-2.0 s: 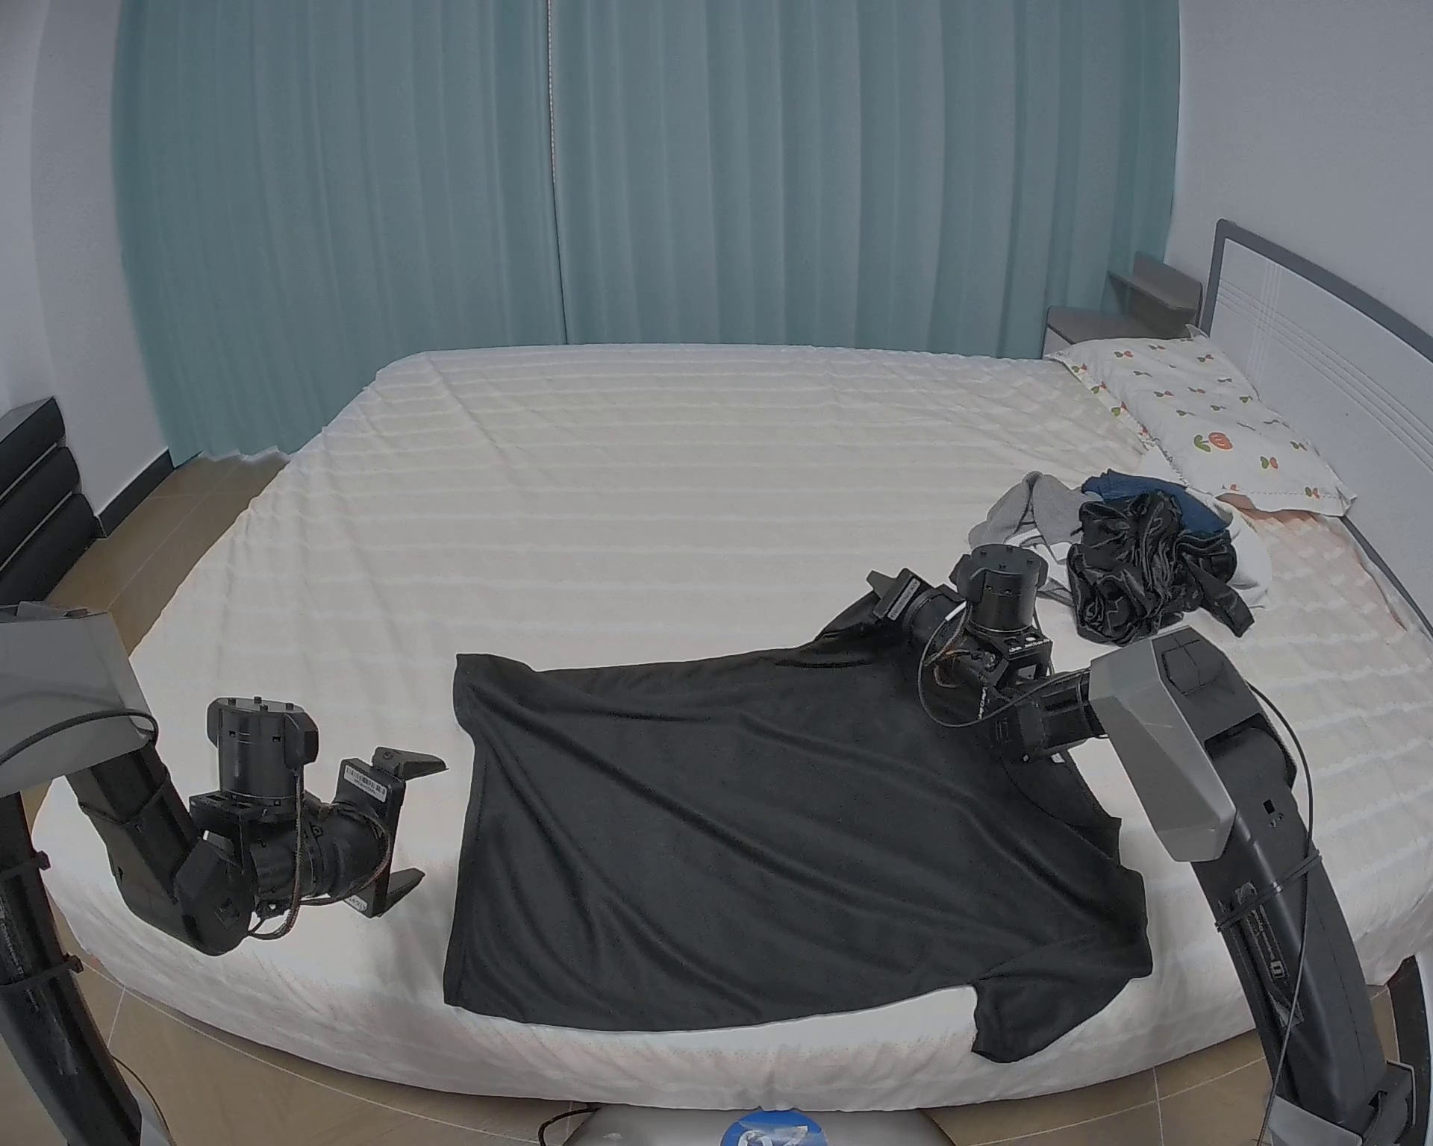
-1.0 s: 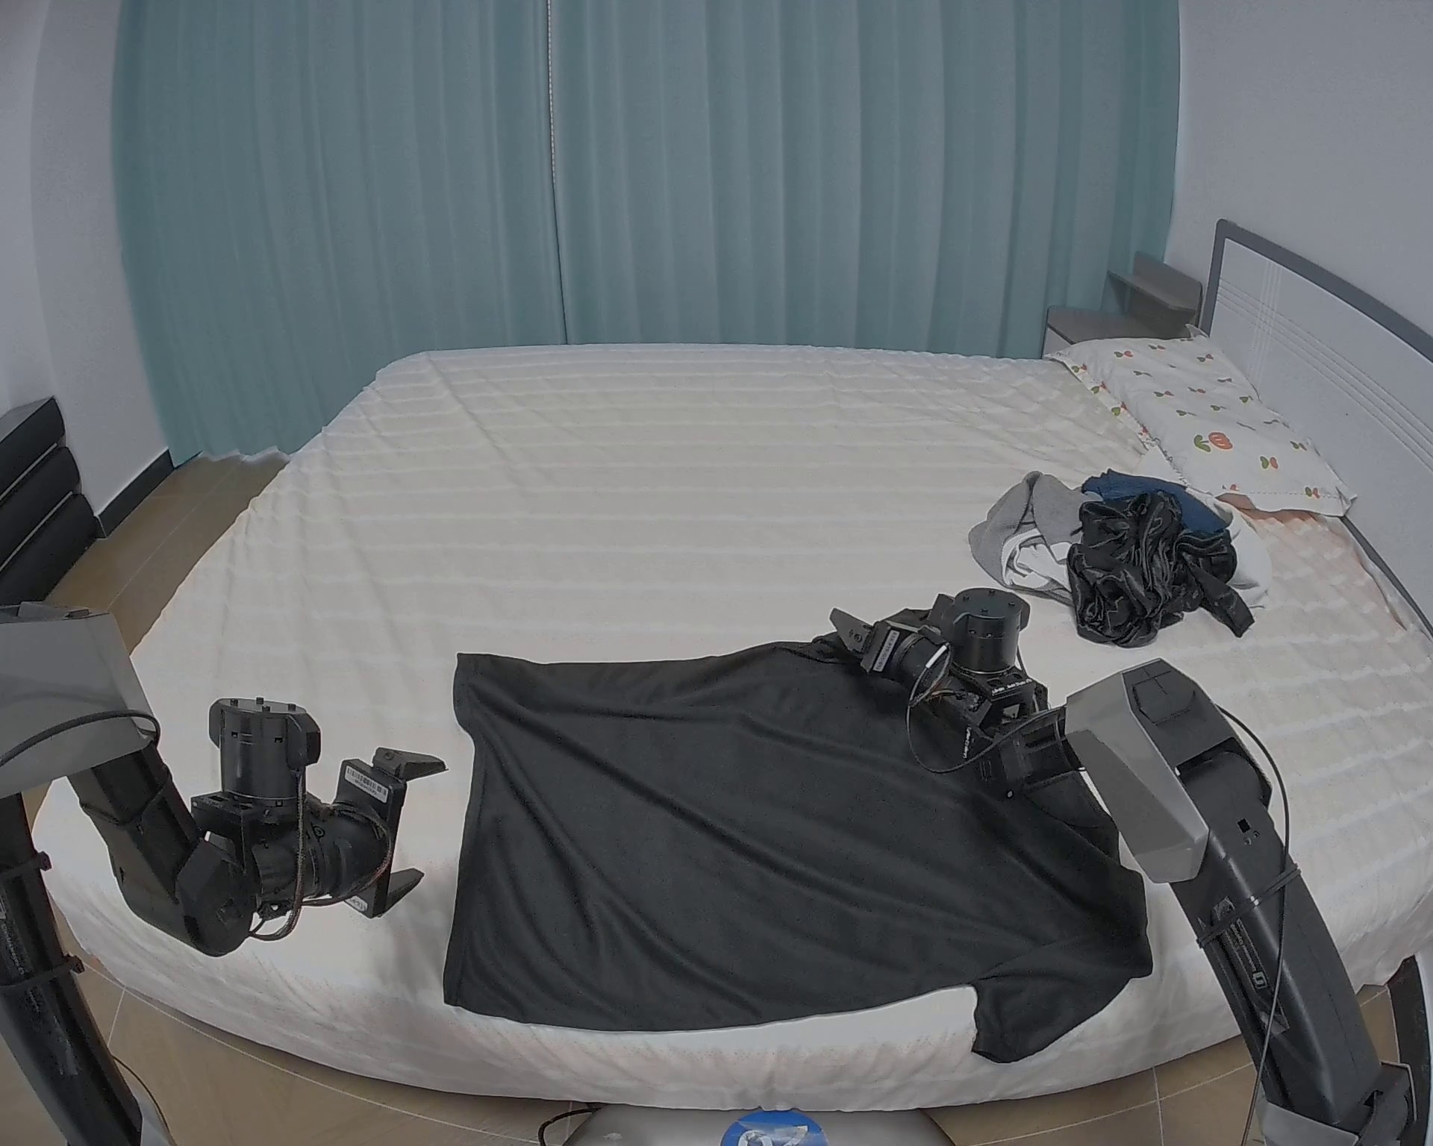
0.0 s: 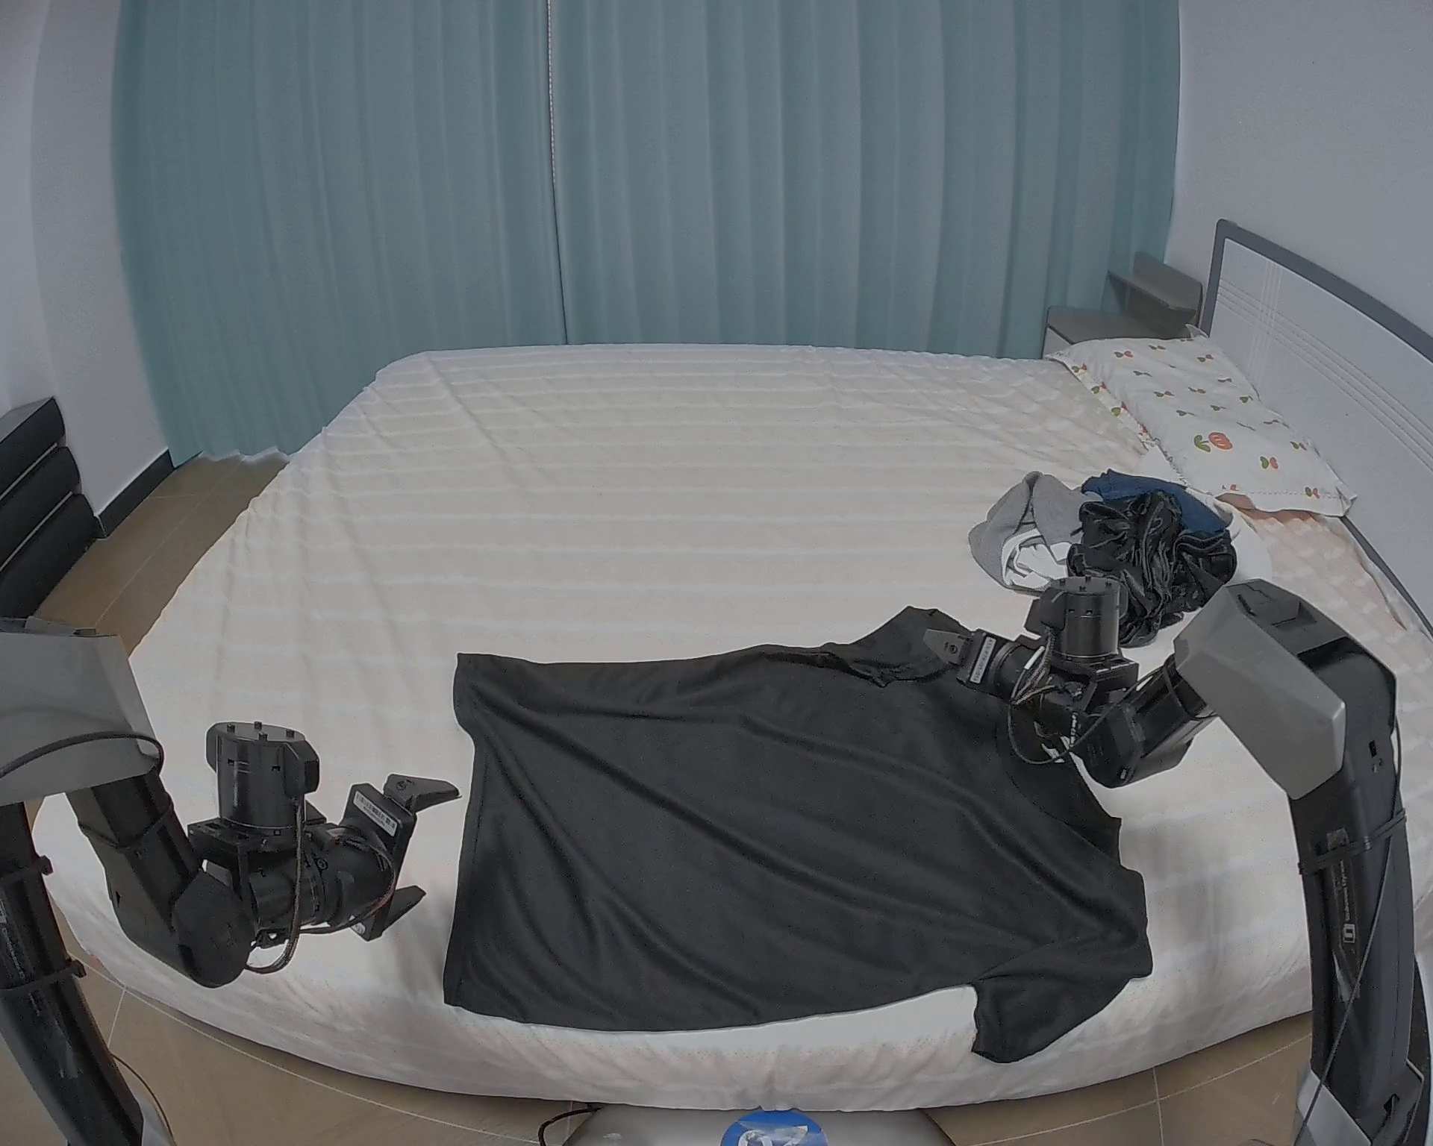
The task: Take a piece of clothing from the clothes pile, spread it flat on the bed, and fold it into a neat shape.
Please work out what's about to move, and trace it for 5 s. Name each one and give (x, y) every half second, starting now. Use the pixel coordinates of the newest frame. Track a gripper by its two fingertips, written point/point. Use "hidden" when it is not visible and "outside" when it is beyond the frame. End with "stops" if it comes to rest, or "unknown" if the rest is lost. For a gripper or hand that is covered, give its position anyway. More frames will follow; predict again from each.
black T-shirt: (786, 830) (786, 830) (786, 830) (785, 829) (780, 829) (774, 831) (773, 833) (769, 834) (760, 834) (752, 828) (748, 821)
robot's left gripper: (423, 892)/(457, 796) (442, 952)/(504, 878) (434, 1000)/(519, 951) (467, 986)/(487, 976) (433, 988)/(440, 986) (396, 1012)/(478, 990) (409, 996)/(494, 967) (426, 999)/(432, 998) (373, 1000)/(379, 999) (361, 977)/(367, 975) (365, 969)/(371, 967)
robot's right gripper: (940, 630)/(1010, 655) (1007, 693)/(1073, 728) (1070, 758)/(1130, 794) (1083, 818)/(1144, 844) (1077, 888)/(1142, 902) (1075, 899)/(1140, 913) (1077, 897)/(1140, 912) (1078, 900)/(1141, 916) (1065, 901)/(1126, 917) (1071, 858)/(1075, 859) (1032, 801)/(1087, 824)

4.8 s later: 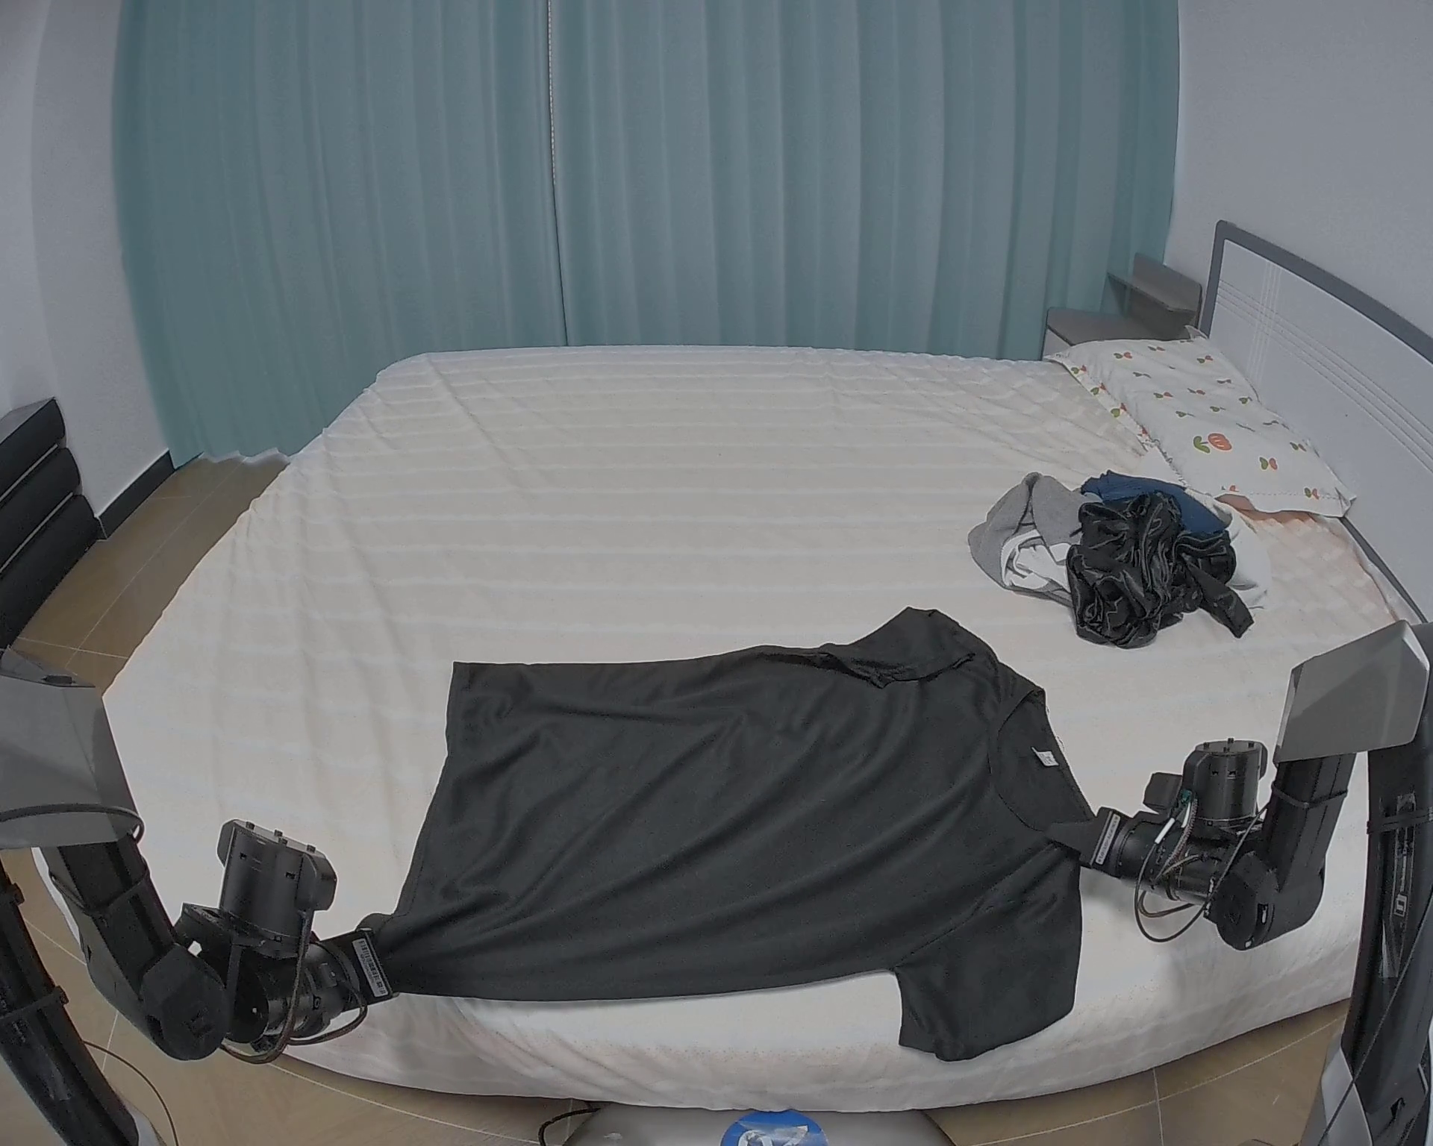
black T-shirt: (748, 821) (748, 821) (748, 821) (749, 837) (750, 856) (754, 863) (755, 864) (766, 864) (778, 872) (785, 891) (790, 906)
robot's left gripper: (362, 969)/(368, 967) (367, 971)/(373, 970) (366, 975)/(372, 973) (351, 975)/(357, 973) (334, 997)/(341, 996) (293, 1013)/(392, 1004) (291, 978)/(390, 965) (301, 951)/(394, 928) (311, 950)/(398, 914) (344, 947)/(424, 897) (359, 959)/(436, 904)
robot's right gripper: (1046, 812)/(1075, 824) (1051, 836)/(1107, 859) (1026, 918)/(1081, 929) (1068, 968)/(1072, 968) (1088, 1029)/(1092, 1028) (1087, 1004)/(1097, 1002) (1091, 913)/(1153, 932) (1100, 866)/(1157, 895) (1024, 770)/(1085, 806) (949, 661)/(1008, 714) (908, 674)/(969, 729)

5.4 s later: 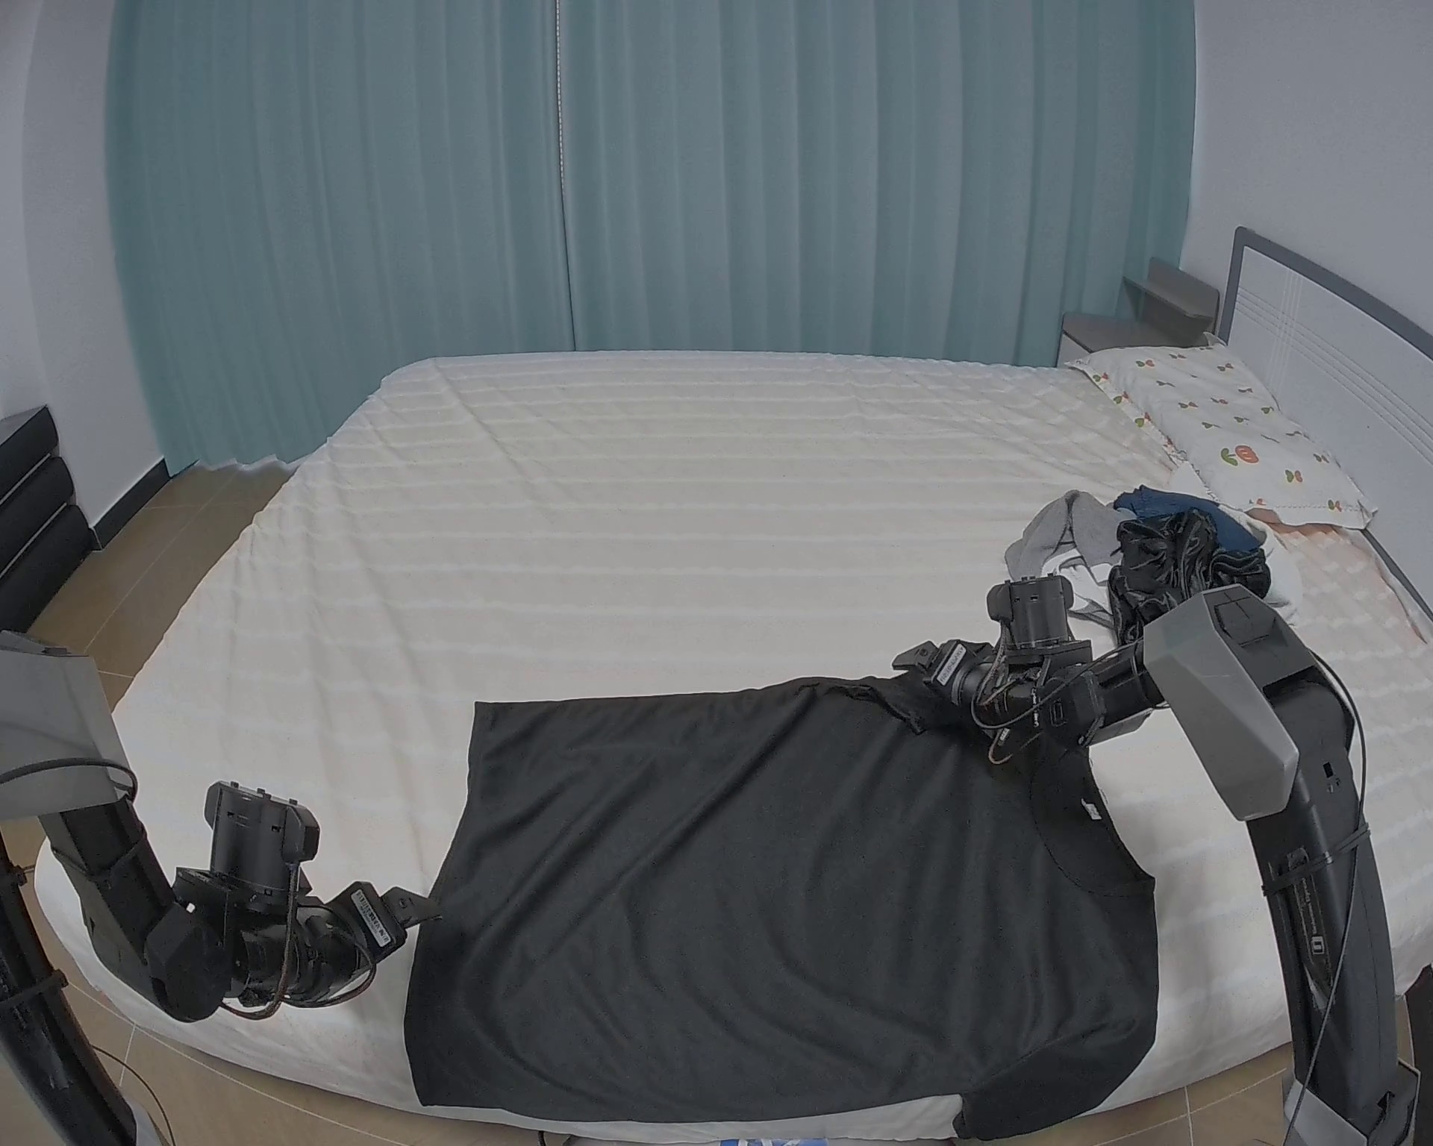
black T-shirt: (790, 904) (795, 895) (795, 893) (795, 892) (795, 891) (792, 870) (789, 845) (786, 820) stops
robot's left gripper: (360, 965)/(437, 911) (361, 971)/(438, 918) (361, 974)/(438, 920) (361, 977)/(439, 923) (365, 978)/(443, 925) (380, 995)/(458, 944) (400, 973)/(477, 942) (408, 982)/(491, 984) (430, 964)/(513, 978) (439, 967)/(518, 983) (449, 985)/(454, 986)
robot's right gripper: (903, 646)/(959, 700) (887, 543)/(935, 590) (904, 508)/(957, 545) (905, 574)/(963, 604) (941, 586)/(1002, 620) (994, 661)/(1057, 697) (1041, 761)/(1100, 791) (1063, 847)/(1114, 885) (1068, 858)/(1117, 897) (1068, 859)/(1117, 898) (1068, 869)/(1118, 908)

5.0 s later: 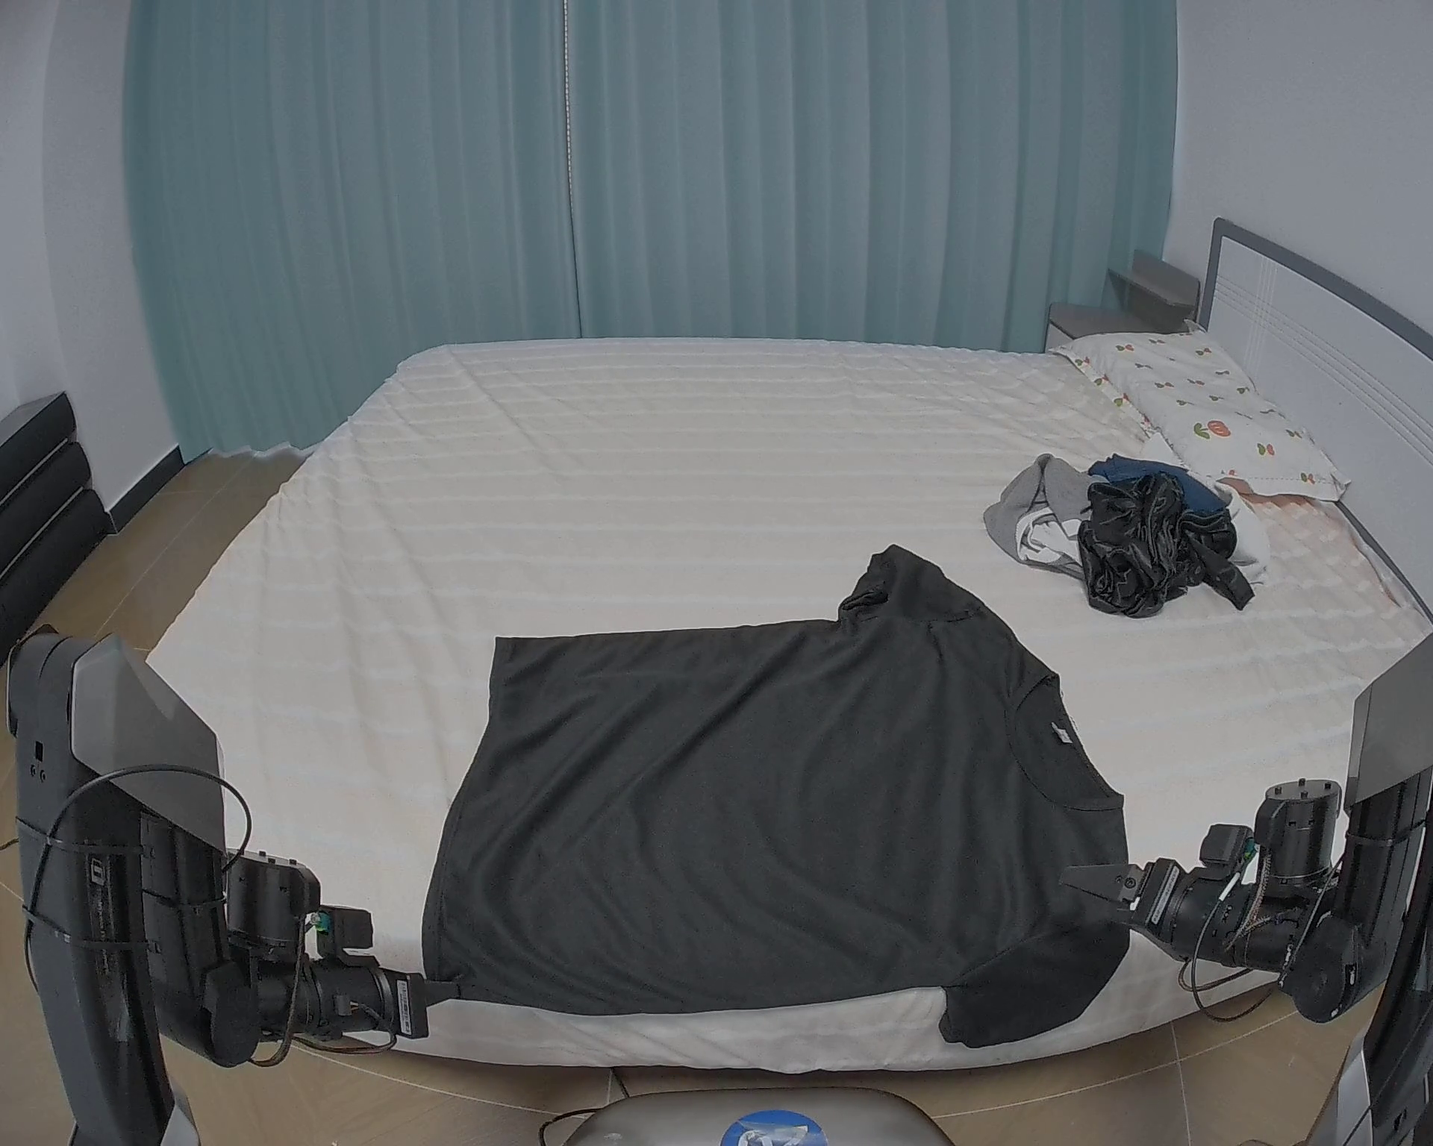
black T-shirt: (786, 815) (784, 815) (786, 808) (786, 806) (788, 788) stops
robot's left gripper: (449, 985)/(454, 986) (443, 988)/(448, 988) (437, 946)/(441, 946) (434, 935)/(438, 934) (430, 896)/(434, 895) (427, 873)/(430, 871) (427, 872)/(431, 870) (424, 870)/(428, 868) (423, 869)/(427, 867) (423, 874)/(427, 872) (409, 867)/(413, 865)
robot's right gripper: (1068, 869)/(1118, 908) (1074, 868)/(1125, 904) (1100, 845)/(1149, 882) (1104, 843)/(1126, 860) (1111, 788)/(1114, 790) (1100, 738)/(1103, 740) (1091, 740)/(1138, 780) (1062, 843)/(1112, 869) (1040, 850)/(1092, 874) (1090, 866)/(1092, 867) (1125, 889)/(1128, 890)

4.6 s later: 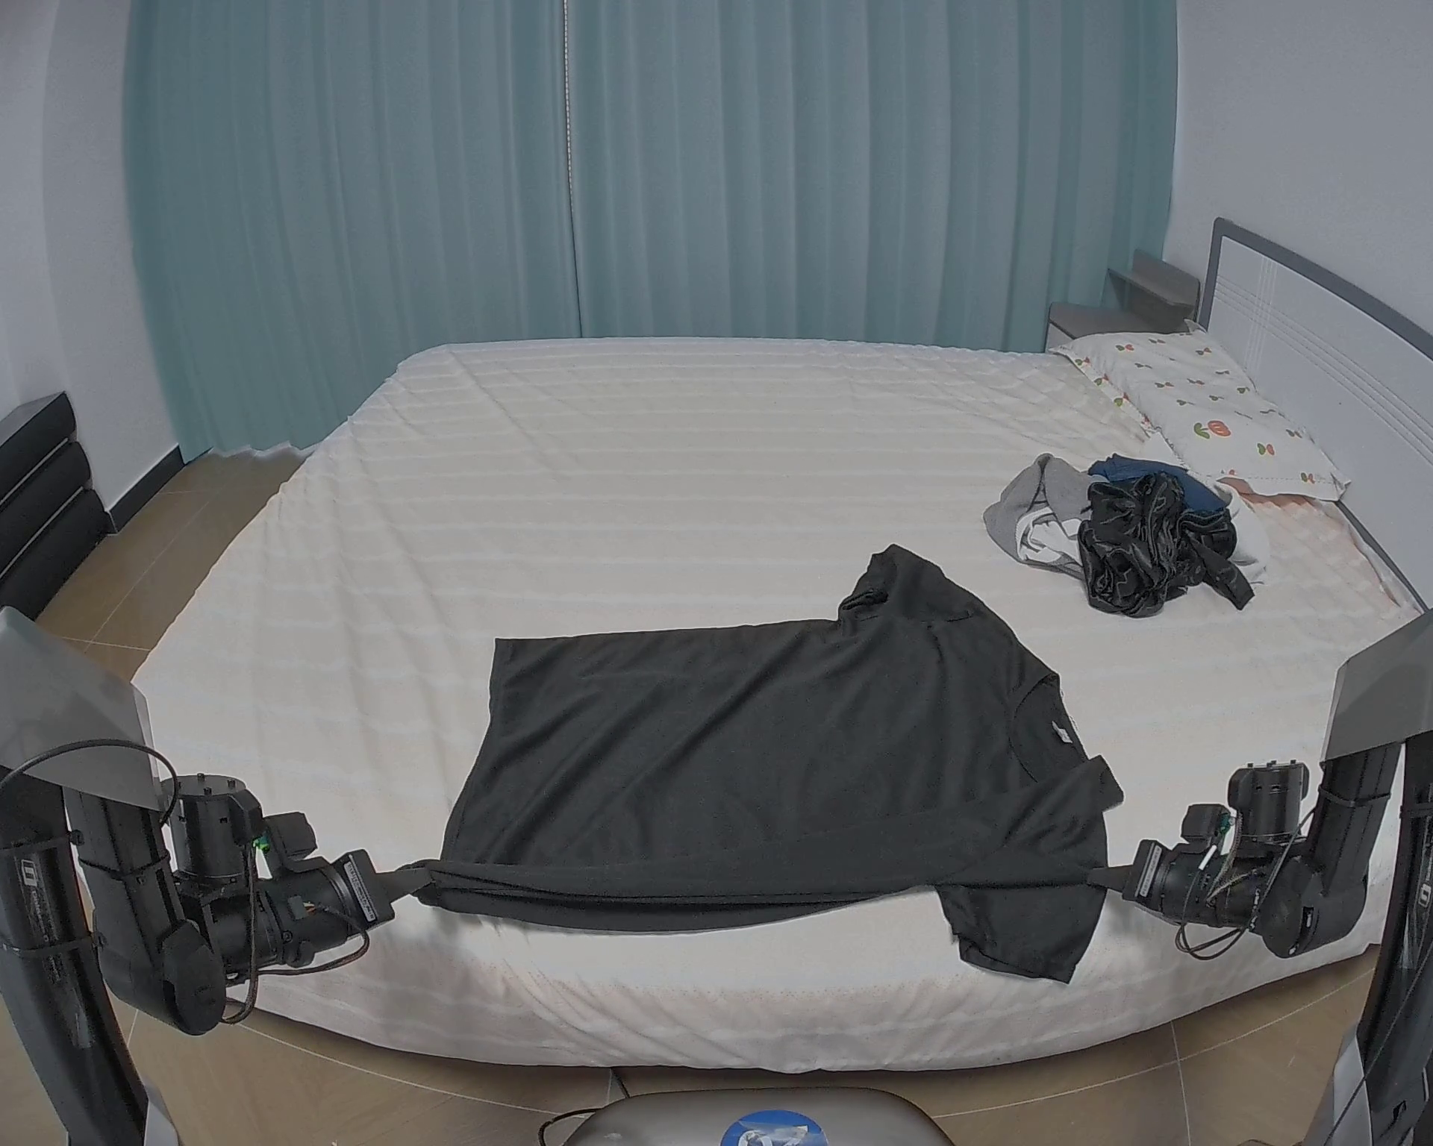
black T-shirt: (790, 774) (792, 781) (793, 788) (780, 816) (770, 837) (768, 830) (770, 811) (772, 792) stops
robot's left gripper: (423, 877)/(427, 875) (402, 870)/(406, 869) (371, 913)/(376, 914) (364, 975)/(369, 976) (360, 1016)/(366, 1018) (360, 974)/(366, 975) (386, 876)/(391, 875) (390, 820)/(395, 817) (366, 842)/(371, 840) (352, 869)/(357, 867) (379, 832)/(384, 830)
robot's right gripper: (1101, 868)/(1104, 870) (1130, 892)/(1133, 893) (1149, 911)/(1152, 912) (1162, 943)/(1165, 943) (1167, 964)/(1170, 964) (1172, 927)/(1175, 927) (1180, 830)/(1182, 831) (1169, 805)/(1172, 806) (1168, 816)/(1171, 818) (1172, 836)/(1175, 837) (1152, 805)/(1155, 806)

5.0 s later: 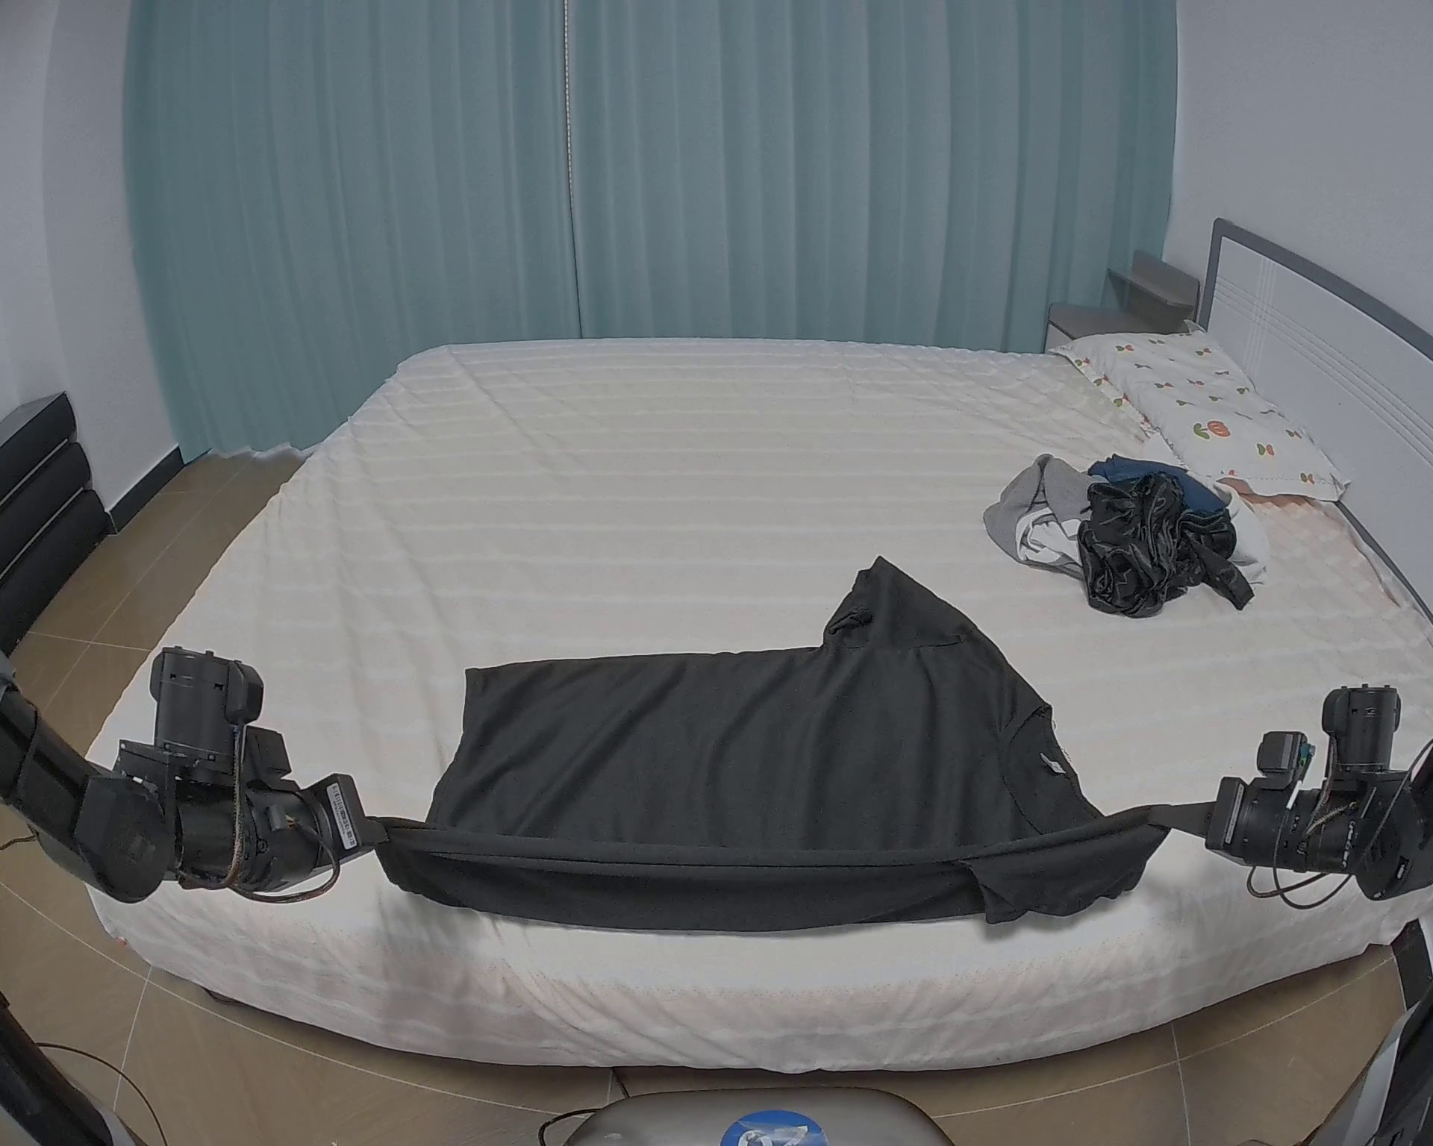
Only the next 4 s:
black T-shirt: (770, 781) (770, 783) (770, 783) (770, 782) (770, 781) (770, 781) (770, 783) (773, 821) (771, 797)
robot's left gripper: (379, 832)/(384, 830) (410, 807)/(414, 803) (431, 809)/(436, 805) (444, 798)/(449, 794) (449, 800)/(454, 794) (404, 833)/(463, 766) (368, 803)/(410, 720) (375, 808)/(414, 722) (377, 812)/(416, 727)
robot's right gripper: (1152, 805)/(1155, 806) (1116, 791)/(1119, 793) (1096, 780)/(1098, 781) (1089, 770)/(1091, 772) (1080, 778)/(1084, 781) (1081, 725)/(1112, 782) (1093, 689)/(1103, 772) (1074, 683)/(1087, 768) (1062, 765)/(1089, 853)

